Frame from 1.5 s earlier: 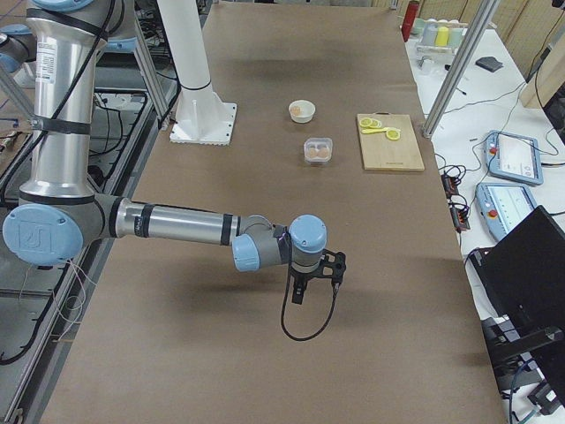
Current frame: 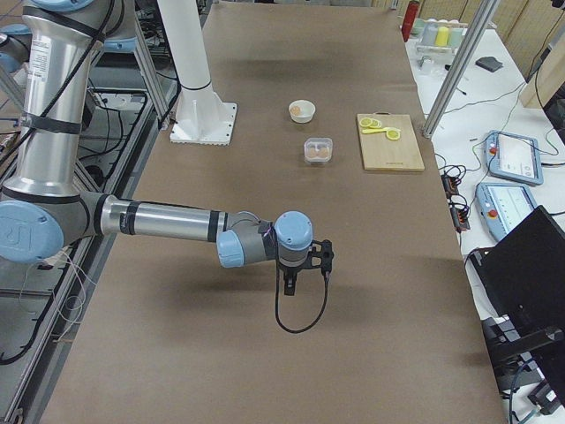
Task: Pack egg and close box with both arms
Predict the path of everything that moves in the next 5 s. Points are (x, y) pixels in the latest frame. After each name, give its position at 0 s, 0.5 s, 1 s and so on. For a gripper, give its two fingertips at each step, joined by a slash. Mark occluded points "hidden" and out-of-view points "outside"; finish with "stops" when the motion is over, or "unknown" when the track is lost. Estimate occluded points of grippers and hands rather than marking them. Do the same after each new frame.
robot's left gripper: outside outside (306, 9)/(309, 12) (308, 37)/(314, 41) (302, 66)/(312, 74) (296, 88)/(306, 97) (290, 98)/(300, 106) (291, 102)/(300, 109) stops
robot's right gripper: (291, 259)/(290, 288) (296, 257)/(296, 286) (299, 252)/(301, 280) (300, 248)/(303, 276) (300, 243)/(303, 270) (300, 239)/(304, 266) (301, 237)/(305, 264) (300, 238)/(304, 264) (300, 238)/(303, 264) stops

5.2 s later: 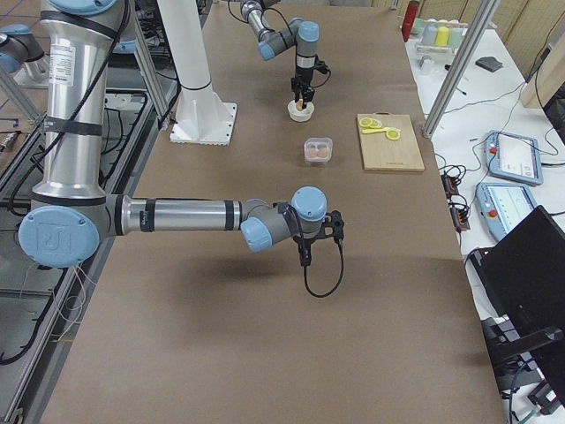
brown egg: (300, 104) (311, 106) (322, 108) (329, 110) (332, 112) (332, 114) (328, 119) (322, 127) (319, 132) (316, 134) (314, 138)
robot's left gripper: (292, 100)/(299, 105) (301, 96)/(307, 101) (315, 100)/(318, 105) (327, 112)/(323, 116) (334, 108)/(327, 115) (329, 106)/(322, 116) (329, 111)/(322, 122) (323, 119)/(315, 129) (316, 124)/(308, 134) stops

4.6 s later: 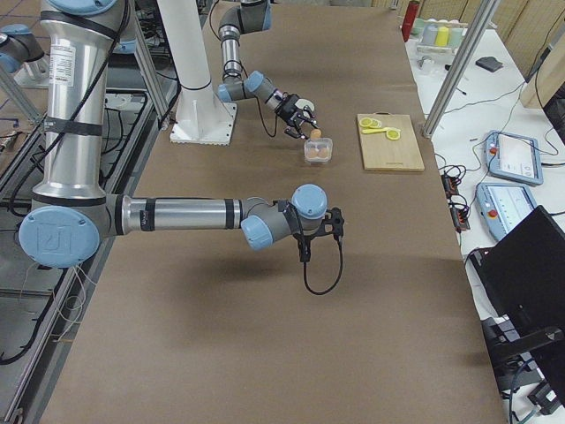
robot's left gripper: (315, 127)/(307, 137) (315, 127)/(306, 138) (315, 122)/(304, 137) (319, 112)/(309, 125) (333, 91)/(326, 100) (340, 54)/(338, 62) (338, 18)/(338, 25) (333, 6)/(332, 12) (332, 5)/(331, 11) (332, 4)/(331, 11) outside/(326, 5)
robot's right gripper: (301, 229)/(303, 255) (301, 227)/(304, 254) (302, 226)/(305, 253) (307, 224)/(310, 250) (315, 220)/(319, 246) (325, 210)/(329, 235) (324, 193)/(325, 203) (319, 162)/(319, 162) (319, 133)/(319, 133) (336, 139)/(336, 139) (343, 191)/(343, 191)

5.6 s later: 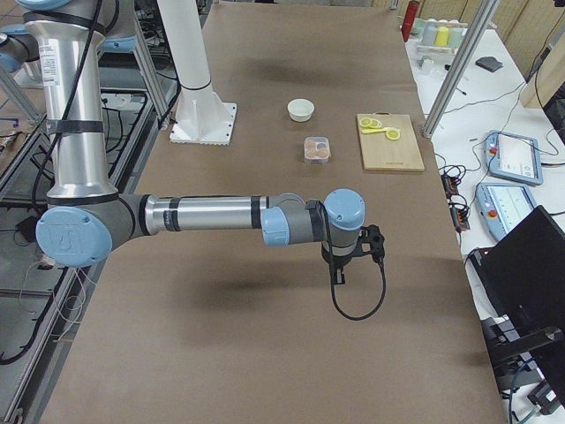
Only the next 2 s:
robot's right gripper: (333, 275)/(333, 278) (327, 281)/(331, 306) (324, 280)/(329, 311) (325, 278)/(330, 309) (327, 270)/(332, 301)

